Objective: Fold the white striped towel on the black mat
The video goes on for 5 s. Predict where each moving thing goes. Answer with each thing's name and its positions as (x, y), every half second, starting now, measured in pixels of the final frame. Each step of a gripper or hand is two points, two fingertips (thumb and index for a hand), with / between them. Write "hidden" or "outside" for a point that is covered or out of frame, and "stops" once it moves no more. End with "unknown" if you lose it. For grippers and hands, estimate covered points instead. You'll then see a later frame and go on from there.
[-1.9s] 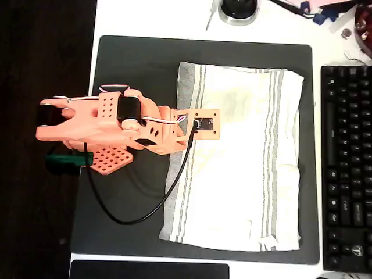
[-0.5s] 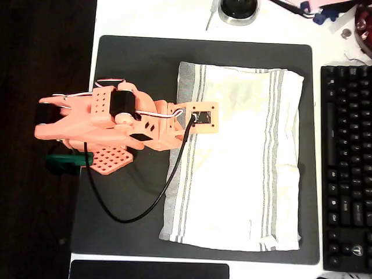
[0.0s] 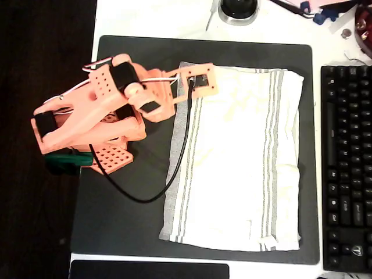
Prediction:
white striped towel: (235, 158) (235, 158) (235, 158) (235, 158) (235, 158) (235, 156) (235, 146) (236, 156) (237, 172) (234, 190) (233, 196)
human hand: outside outside (51, 226)/(40, 218) (74, 218)/(60, 214) (89, 219)/(75, 216) (90, 216)/(76, 212) (77, 208)/(61, 203) outside outside outside outside
gripper: (174, 110)/(174, 110) (194, 72)/(194, 72) (223, 59)/(223, 59) (238, 70)/(240, 60) (239, 75)/(241, 65) (242, 77)/(242, 76) (242, 54)/(243, 53) (257, 73)/(257, 73) (257, 152)/(257, 151) (235, 228)/(236, 226) (228, 209)/(235, 199)

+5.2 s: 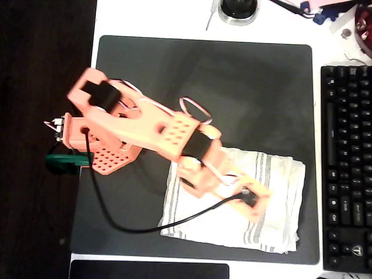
white striped towel: (233, 196) (233, 196) (233, 196) (233, 197) (229, 196) (221, 193) (235, 197) (247, 200) (249, 200) stops
gripper: (209, 191)/(216, 182) (173, 196)/(181, 191) (168, 200)/(178, 194) (160, 197)/(171, 190) (164, 189)/(165, 188) (169, 181)/(170, 181) (225, 186)/(226, 185) (279, 211)/(280, 210) (279, 213)/(288, 203) (267, 177)/(274, 166) (276, 172)/(276, 172)

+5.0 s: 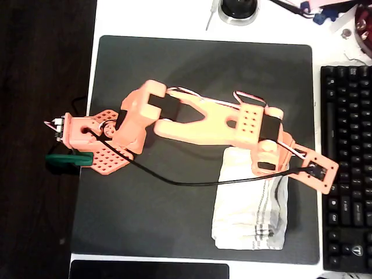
gripper: (276, 172)/(276, 172) (280, 172)/(280, 172) (278, 201)/(278, 201) (278, 245)/(278, 245) (267, 211)/(267, 211) (221, 163)/(221, 163) (202, 142)/(202, 142) (200, 146)/(200, 146) (185, 147)/(185, 147) stops

